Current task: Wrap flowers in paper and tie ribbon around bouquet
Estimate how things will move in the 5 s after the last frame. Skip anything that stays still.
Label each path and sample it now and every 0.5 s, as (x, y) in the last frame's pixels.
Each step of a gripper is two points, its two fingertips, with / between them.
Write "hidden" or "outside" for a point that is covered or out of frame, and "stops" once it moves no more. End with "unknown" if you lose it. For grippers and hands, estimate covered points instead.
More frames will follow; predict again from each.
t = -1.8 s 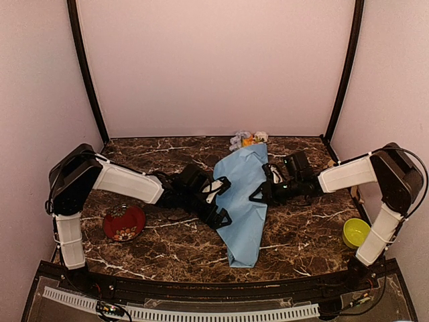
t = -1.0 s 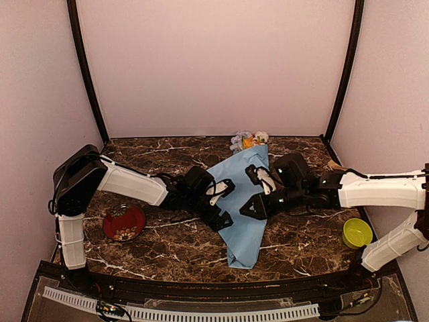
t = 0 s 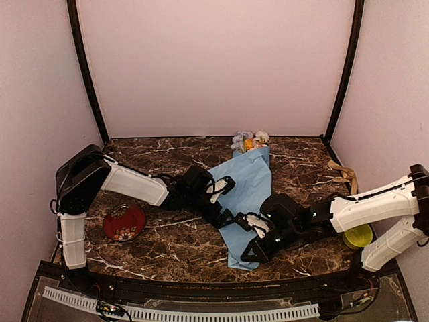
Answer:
robot's left gripper: (217, 206)/(233, 221) (218, 206)/(233, 221) (218, 205)/(234, 220) (218, 205)/(234, 220) (218, 205)/(233, 221) (218, 205)/(233, 222) (218, 205)/(233, 222) (219, 205)/(233, 222) (219, 204)/(234, 220) (198, 172)/(214, 175) (208, 180)/(217, 181)
robot's right gripper: (242, 260)/(244, 258) (245, 270)/(247, 269) (251, 271)/(252, 270) (269, 171)/(277, 173) (266, 142)/(278, 151) (259, 147)/(270, 156) (264, 166)/(278, 176) (246, 197)/(257, 205) (250, 203)/(252, 205) (251, 206)/(252, 206) (251, 201)/(251, 201)

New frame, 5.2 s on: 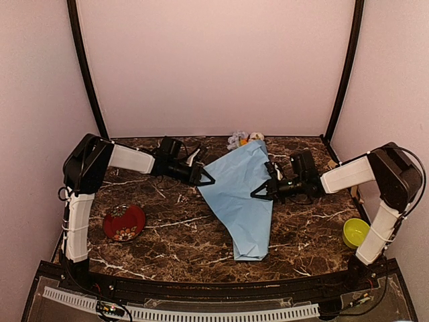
blue wrapping paper: (243, 195) (245, 189) (247, 188) (249, 188) (250, 192) (252, 200) (253, 200) (251, 199) (250, 201) stops
robot's left gripper: (210, 183)/(214, 182) (212, 180)/(213, 179) (221, 190)/(223, 188) (230, 193)/(234, 189) (237, 192)/(242, 187) (236, 191)/(241, 184) (232, 192)/(236, 185) (210, 185)/(221, 180) (234, 164)/(244, 165) (216, 166)/(228, 168) (233, 163)/(242, 167)
robot's right gripper: (252, 195)/(252, 195) (253, 188)/(253, 188) (251, 183)/(252, 183) (251, 181)/(251, 182) (251, 186)/(251, 186) (256, 200)/(259, 202) (258, 203)/(261, 204) stops

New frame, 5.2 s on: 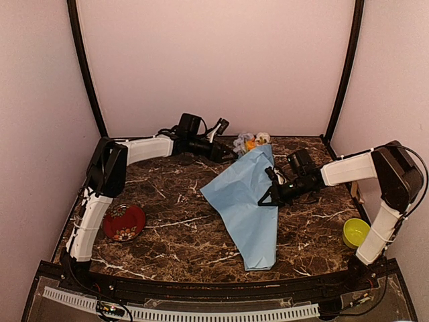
blue wrapping paper: (247, 203) (249, 207) (248, 215) (248, 224) (248, 228) (249, 229) (247, 226) (248, 225) (248, 221) (247, 214) (246, 208)
artificial flower bunch: (251, 144) (249, 144) (245, 149) (240, 155) (237, 158) (235, 160) (233, 159) (233, 158) (238, 154) (243, 149) (246, 147)
robot's left gripper: (231, 154)/(239, 158) (250, 152)/(254, 158) (246, 175)/(251, 179) (249, 175)/(252, 177) (249, 174)/(252, 175) (251, 168)/(251, 169) (244, 164)/(244, 164) (229, 159)/(236, 159) (224, 192)/(238, 194) (218, 205)/(238, 202) (221, 198)/(236, 189)
robot's right gripper: (259, 204)/(259, 204) (260, 209)/(260, 209) (261, 222)/(261, 222) (261, 225)/(261, 225) (260, 230)/(260, 230) (261, 231)/(261, 231) (259, 228)/(259, 228) (259, 227)/(260, 227) (257, 218)/(257, 218) (254, 213)/(254, 213) (251, 204)/(251, 204)

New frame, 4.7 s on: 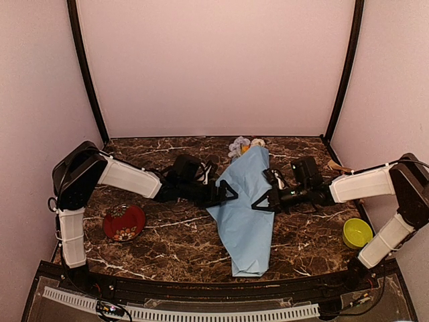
blue wrapping paper: (247, 210) (246, 207) (246, 203) (249, 198) (253, 193) (254, 189) (255, 188) (258, 187) (260, 186) (259, 179) (261, 177)
artificial flower bunch: (245, 148) (247, 147) (249, 146) (252, 146) (255, 146) (256, 146) stops
robot's left gripper: (220, 203)/(237, 197) (221, 197)/(235, 187) (221, 184)/(236, 174) (219, 180)/(234, 170) (227, 172)/(236, 163) (226, 167)/(228, 163) (226, 173)/(227, 172) (232, 178)/(233, 175) (207, 161)/(221, 163) (217, 169)/(222, 200) (223, 166)/(230, 184)
robot's right gripper: (252, 207)/(253, 208) (251, 202)/(251, 202) (252, 202)/(252, 202) (253, 200)/(253, 200) (259, 193)/(259, 193) (262, 188)/(262, 188) (262, 189)/(262, 189) (263, 186)/(263, 186) (263, 185)/(263, 185) (263, 178)/(263, 178) (263, 176)/(263, 177)

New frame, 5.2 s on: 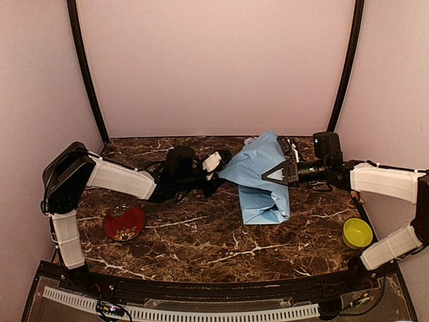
blue wrapping paper: (261, 178) (258, 184) (255, 190) (254, 196) (254, 200) (252, 198) (250, 194) (249, 177) (250, 180) (251, 189) (254, 193)
artificial flower bunch: (259, 146) (263, 144) (266, 143) (265, 141) (263, 140) (263, 140) (263, 140) (264, 139) (266, 138) (265, 137) (262, 135)
robot's left gripper: (229, 174)/(231, 178) (233, 181)/(234, 181) (238, 193)/(238, 192) (242, 195)/(242, 194) (241, 195)/(241, 193) (239, 196)/(240, 194) (234, 196)/(234, 194) (234, 195)/(235, 193) (241, 194)/(241, 193) (244, 193)/(244, 192) (246, 193)/(246, 191)
robot's right gripper: (263, 177)/(263, 178) (263, 181)/(263, 181) (260, 186)/(260, 186) (260, 196)/(261, 197) (256, 195)/(260, 199) (252, 204)/(259, 212) (249, 201)/(250, 201) (249, 178)/(249, 178) (251, 177)/(251, 177) (251, 198)/(254, 200) (252, 199)/(256, 202)

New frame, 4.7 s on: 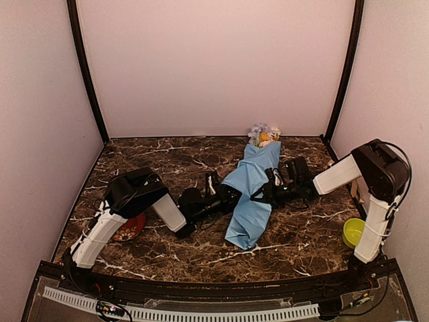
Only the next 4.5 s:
tan ribbon: (347, 177) (347, 177) (347, 177) (347, 177) (347, 177) (347, 177) (347, 178) (346, 170) (343, 148) (340, 125)
robot's left gripper: (246, 191)/(246, 191) (232, 206)/(234, 199) (220, 184)/(234, 181) (229, 195)/(245, 200) (231, 198)/(246, 205) stops
robot's right gripper: (251, 199)/(255, 202) (257, 201)/(259, 202) (259, 202)/(259, 202) (259, 209)/(260, 210) (275, 192)/(282, 195) (324, 159)/(337, 163) (324, 160)/(340, 163) (327, 165)/(327, 165) (329, 86)/(329, 86) (349, 46)/(349, 46)

